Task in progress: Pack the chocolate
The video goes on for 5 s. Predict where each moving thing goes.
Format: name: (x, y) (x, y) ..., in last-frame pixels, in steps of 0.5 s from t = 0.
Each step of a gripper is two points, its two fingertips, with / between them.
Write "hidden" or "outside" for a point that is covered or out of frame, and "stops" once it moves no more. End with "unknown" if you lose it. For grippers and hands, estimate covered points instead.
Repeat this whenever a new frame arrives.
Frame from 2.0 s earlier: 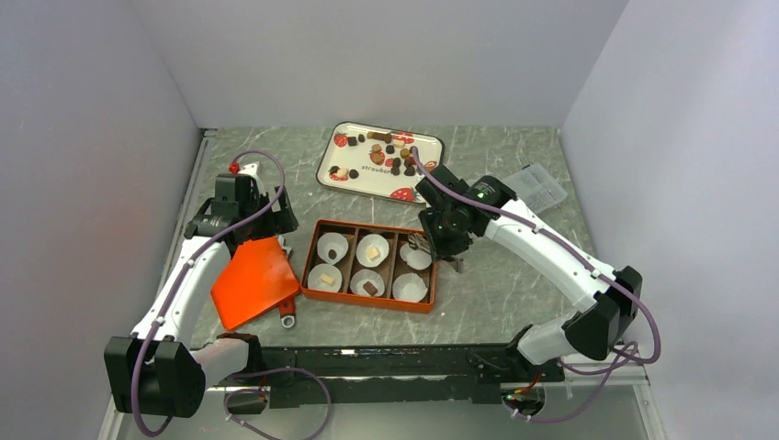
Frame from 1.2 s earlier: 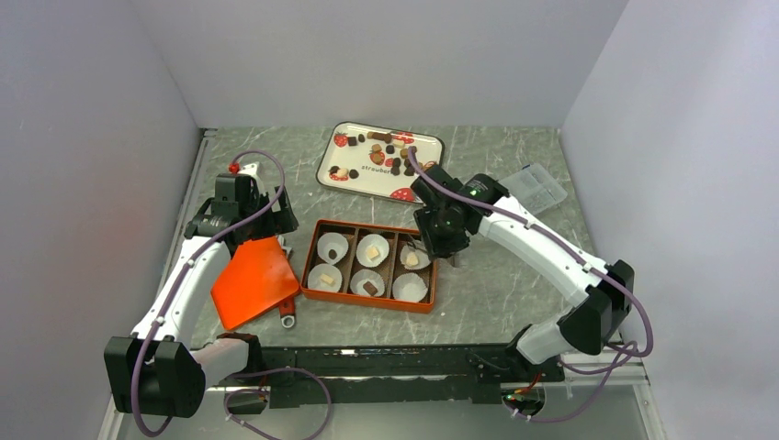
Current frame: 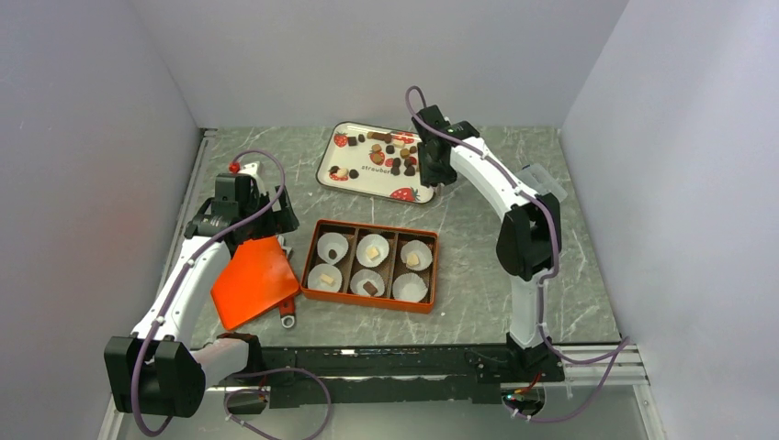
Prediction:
metal tongs: (431, 167) (428, 167) (428, 167) (430, 167) (432, 178) (429, 194) (433, 220) (439, 259) (437, 280) (433, 276) (434, 266)
caramel-brown chocolate piece: hidden hidden hidden hidden (421, 163) (410, 181) (403, 209) (406, 253) (409, 281) (408, 288) (409, 289)
robot's right gripper: (430, 186)/(442, 184) (428, 184)/(441, 183) (428, 186)/(438, 185) (431, 186)/(441, 185) (432, 191)/(442, 190) (427, 199)/(437, 198) (436, 227)/(445, 225) (439, 274)/(448, 271) (442, 290)/(452, 287) (435, 287)/(450, 283) (432, 273)/(448, 268)

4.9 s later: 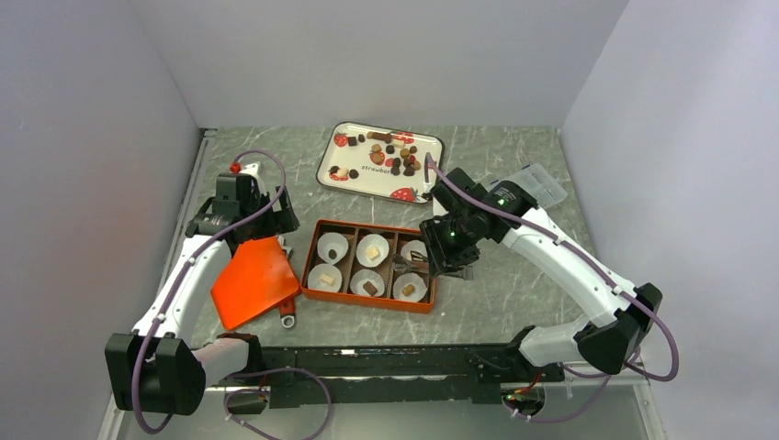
metal tongs: (433, 267) (439, 259) (469, 224) (490, 219) (472, 222) (469, 235) stops
orange lid: (247, 275) (247, 275) (247, 275) (247, 275) (247, 275) (247, 273) (247, 268) (246, 264) (235, 241) (254, 177) (281, 118)
robot's left gripper: (264, 230)/(297, 222) (264, 230)/(297, 222) (264, 230)/(297, 222) (265, 230)/(298, 222) (263, 231)/(296, 222) (260, 235)/(292, 222) (267, 235)/(281, 229) (273, 235)/(273, 235) (265, 214)/(265, 214) (261, 155)/(261, 155) (288, 98)/(288, 98)
robot's right gripper: (432, 274)/(447, 270) (439, 267)/(454, 263) (467, 230)/(483, 230) (485, 225)/(499, 230) (466, 228)/(481, 233) (458, 245)/(481, 252) (454, 243)/(484, 251) (454, 211)/(486, 220) (435, 191)/(463, 203) (412, 149)/(427, 171) (383, 149)/(381, 180)

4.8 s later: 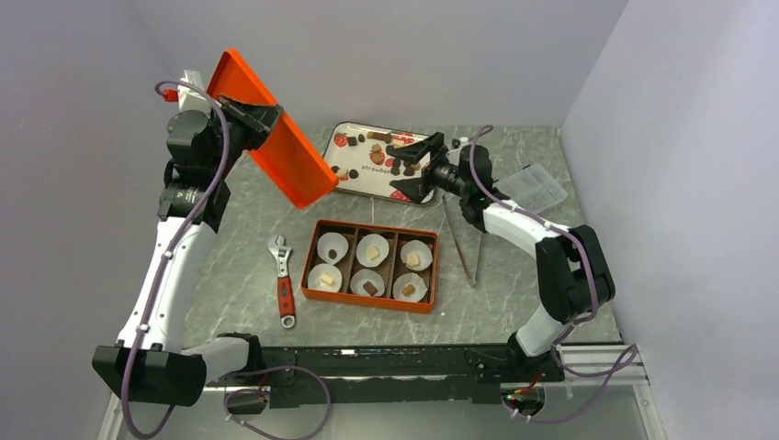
orange lid: (270, 129) (306, 94) (319, 90) (321, 97) (321, 104) (323, 112) (327, 116) (343, 131) (354, 169) (353, 215) (355, 235)
robot's left gripper: (280, 106)/(280, 106) (307, 82)/(307, 82) (321, 83)/(321, 83) (325, 94)/(325, 94) (319, 103)/(319, 103) (311, 118)/(311, 118) (312, 142)/(312, 144) (304, 177)/(319, 177) (277, 185)/(303, 180) (264, 213)/(289, 198) (281, 233)/(303, 218)
robot's right gripper: (389, 152)/(391, 181) (360, 154)/(353, 188) (364, 139)/(352, 171) (364, 127)/(348, 156) (367, 123)/(354, 141) (373, 122)/(363, 132) (376, 128)/(373, 132) (388, 136)/(386, 140) (395, 163)/(394, 166) (384, 208)/(385, 211) (384, 231)/(386, 234)

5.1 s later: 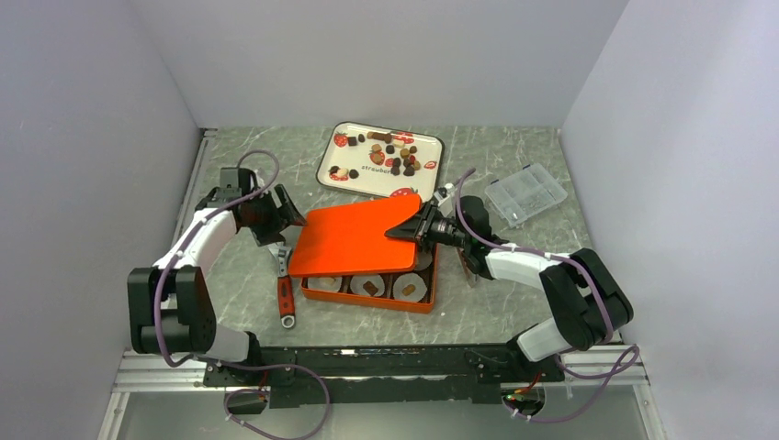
orange lid: (357, 237) (358, 241) (359, 245) (362, 247) (365, 250) (367, 252) (368, 254) (369, 255) (370, 257) (372, 260) (376, 261)
robot's left gripper: (285, 238)/(307, 223) (293, 249)/(316, 236) (298, 254)/(320, 242) (299, 256)/(321, 244) (301, 258)/(323, 247) (302, 262)/(323, 253) (304, 263)/(325, 255) (305, 264)/(326, 256) (305, 264)/(326, 258) stops
robot's right gripper: (385, 233)/(386, 235) (387, 240)/(388, 242) (389, 244)/(390, 246) (394, 246)/(395, 249) (398, 248)/(399, 251) (400, 252)/(402, 256) (405, 255)/(409, 262) (413, 258)/(417, 264) (418, 265)/(423, 271) (423, 271)/(429, 276) (427, 270)/(435, 277)

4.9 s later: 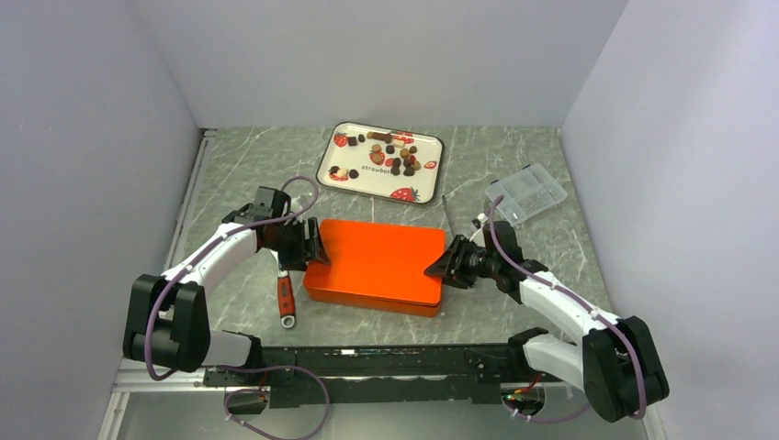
robot's left gripper: (308, 268)/(330, 262) (309, 270)/(330, 264) (310, 271)/(331, 266) (313, 274)/(334, 269) (310, 274)/(333, 271) (307, 276)/(330, 272) (306, 280)/(329, 275) (308, 284)/(328, 278) (311, 288)/(328, 282) (313, 289)/(330, 284) (317, 291)/(332, 288)
robot's right gripper: (426, 271)/(434, 277) (429, 271)/(440, 277) (436, 277)/(453, 287) (428, 274)/(445, 284) (422, 272)/(438, 282) (418, 265)/(434, 275) (418, 265)/(434, 274) (419, 265)/(436, 274) (422, 263)/(439, 272) (425, 267)/(442, 275) (429, 272)/(447, 280)

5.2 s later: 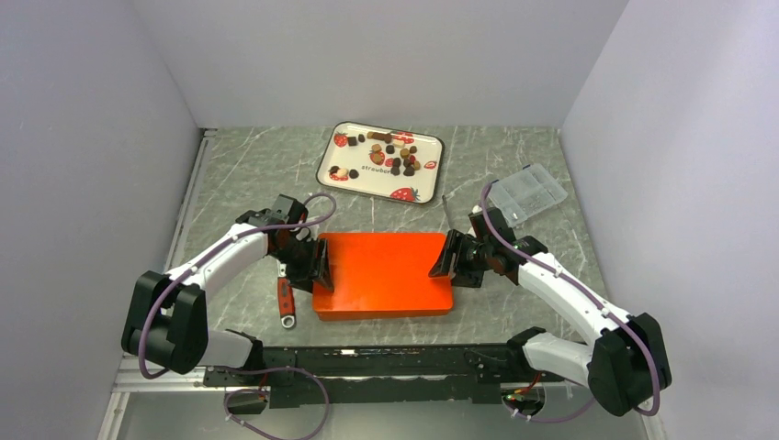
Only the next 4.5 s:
robot's right gripper: (430, 274)/(449, 281) (429, 267)/(448, 274) (429, 267)/(448, 274) (430, 271)/(449, 278) (430, 271)/(449, 278) (429, 270)/(451, 278) (436, 270)/(460, 278) (453, 284)/(459, 286) (455, 294)/(456, 294) (452, 292)/(453, 293)

